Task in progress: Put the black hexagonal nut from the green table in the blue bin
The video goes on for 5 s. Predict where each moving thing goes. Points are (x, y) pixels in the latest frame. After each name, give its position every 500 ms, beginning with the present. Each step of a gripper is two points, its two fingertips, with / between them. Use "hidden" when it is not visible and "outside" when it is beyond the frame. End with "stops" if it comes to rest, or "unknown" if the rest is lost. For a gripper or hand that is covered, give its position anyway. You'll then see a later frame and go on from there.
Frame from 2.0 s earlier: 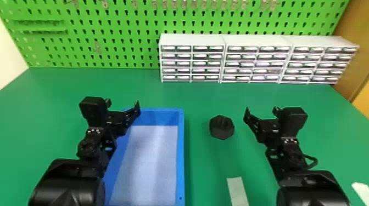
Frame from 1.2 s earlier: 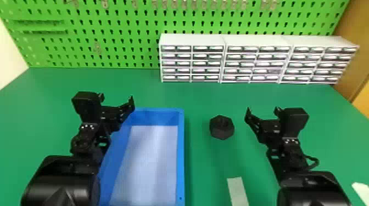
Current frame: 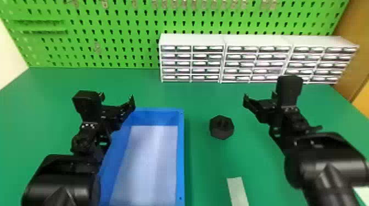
black hexagonal nut: (221, 127) (221, 127) (221, 127) (221, 127) (221, 127) (221, 127) (221, 127) (222, 128) (222, 128) (223, 126) (225, 117)
robot's right gripper: (246, 95)/(271, 93) (238, 94)/(261, 90) (227, 102)/(247, 96) (223, 108)/(240, 102) (223, 116)/(239, 109) (221, 121)/(237, 114) (222, 123)/(235, 117) (223, 125)/(233, 120) (224, 127)/(230, 124) (224, 126)/(229, 124) (229, 113)/(234, 111)

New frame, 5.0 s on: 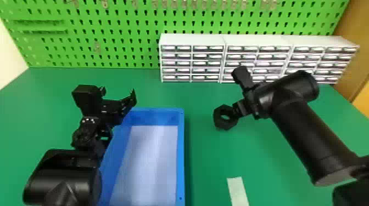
black hexagonal nut: (225, 117) (233, 96) (235, 75) (207, 63) (170, 75) (158, 103) (146, 131) (141, 150) (145, 155) (146, 158) (146, 158)
robot's left gripper: (107, 87)/(134, 90) (106, 87)/(132, 89) (105, 86)/(131, 89) (104, 86)/(131, 89) (102, 86)/(129, 88) (96, 83)/(124, 85) stops
robot's right gripper: (229, 113)/(234, 111) (239, 94)/(244, 92) (242, 68)/(247, 65) (209, 56)/(214, 52) (166, 69)/(171, 64) (144, 101)/(148, 95) (138, 129)/(142, 123) (143, 144)/(147, 139) (145, 148)/(152, 138) (144, 151)/(159, 128) (145, 146)/(161, 123)

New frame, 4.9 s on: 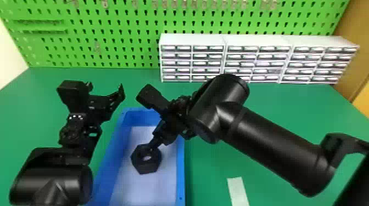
robot's left gripper: (94, 83)/(122, 85) (94, 83)/(121, 85) (93, 83)/(121, 85) (93, 82)/(120, 84) (92, 82)/(120, 84) (94, 81)/(122, 83) (95, 83)/(123, 85) (97, 82)/(124, 84) (101, 83)/(129, 85) (98, 78)/(126, 81) (102, 73)/(130, 76)
robot's right gripper: (144, 149)/(160, 126) (155, 111)/(176, 93) (180, 82)/(203, 69) (198, 67)/(223, 57) (220, 59)/(246, 52) (237, 61)/(267, 56) (255, 63)/(288, 61) (265, 64)/(299, 63) (270, 64)/(305, 62) (276, 64)/(311, 63) (279, 64)/(315, 65)

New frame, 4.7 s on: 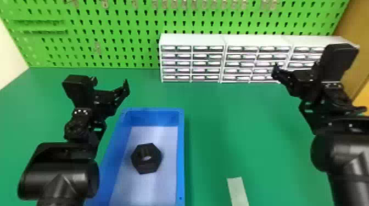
robot's left gripper: (99, 77)/(127, 80) (102, 67)/(130, 71) (98, 75)/(126, 78) (98, 84)/(125, 86) (98, 90)/(125, 93) (97, 89)/(124, 91) (97, 85)/(124, 87) (97, 82)/(125, 84) (94, 79)/(121, 81) (95, 82)/(122, 84) (95, 86)/(123, 87)
robot's right gripper: (277, 63)/(312, 62) (277, 65)/(313, 66) (266, 77)/(299, 78) (263, 84)/(296, 85) (254, 92)/(286, 92) (253, 89)/(285, 88) (254, 87)/(286, 86) (255, 85)/(288, 85) (254, 85)/(287, 85) (255, 86)/(288, 86) (253, 88)/(285, 87)

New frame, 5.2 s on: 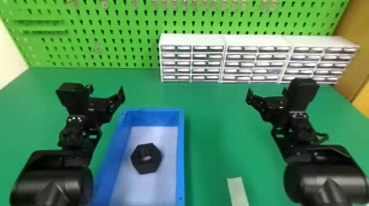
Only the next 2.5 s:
robot's left gripper: (95, 85)/(122, 87) (95, 87)/(123, 89) (95, 87)/(123, 89) (96, 87)/(123, 89) (98, 91)/(125, 93) (103, 90)/(129, 92)
robot's right gripper: (251, 88)/(283, 88) (247, 91)/(278, 91) (250, 90)/(281, 90) (246, 93)/(277, 92) (241, 97)/(272, 97) (240, 95)/(271, 94)

